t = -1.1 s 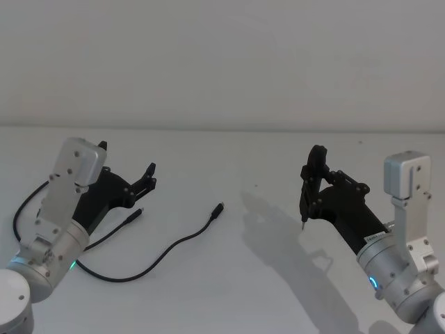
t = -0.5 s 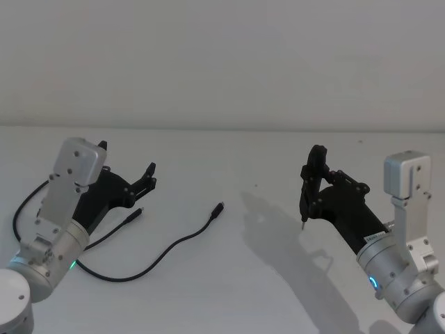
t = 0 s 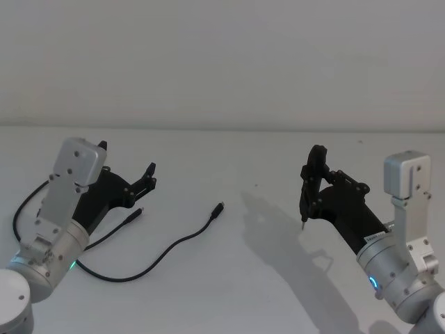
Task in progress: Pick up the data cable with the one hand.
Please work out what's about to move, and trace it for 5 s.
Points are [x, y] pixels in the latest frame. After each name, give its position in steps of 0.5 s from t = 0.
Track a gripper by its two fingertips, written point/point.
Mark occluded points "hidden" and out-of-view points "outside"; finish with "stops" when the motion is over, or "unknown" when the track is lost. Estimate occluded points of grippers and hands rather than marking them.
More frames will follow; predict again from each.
robot's left gripper: [105, 144]/[151, 166] [108, 141]/[153, 164] [138, 136]/[181, 165] [147, 158]/[186, 190] [142, 179]/[177, 214] [153, 200]/[184, 235] [156, 216]/[186, 249] [160, 216]/[189, 248] [168, 223]/[185, 241] [173, 230]/[177, 235] [173, 232]/[175, 233]

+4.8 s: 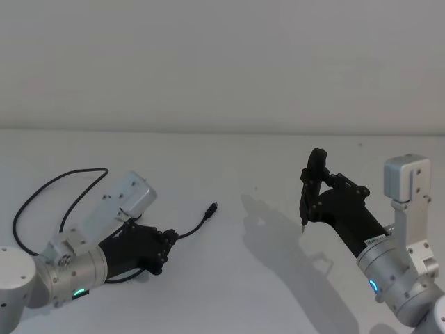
black metal-tipped tool: [311, 189] [304, 184] [279, 177] [258, 171] [239, 165] [223, 163] [216, 163] [214, 165] [216, 168] stops
robot's right gripper: [305, 169]/[318, 165] [298, 168]/[310, 164] [273, 161]/[285, 156] [251, 157]/[263, 152] [231, 151]/[243, 145] [214, 145]/[225, 139] [205, 147]/[217, 140] [203, 148]/[214, 141] [208, 151]/[219, 144] [207, 155]/[217, 149] [205, 156]/[216, 150]

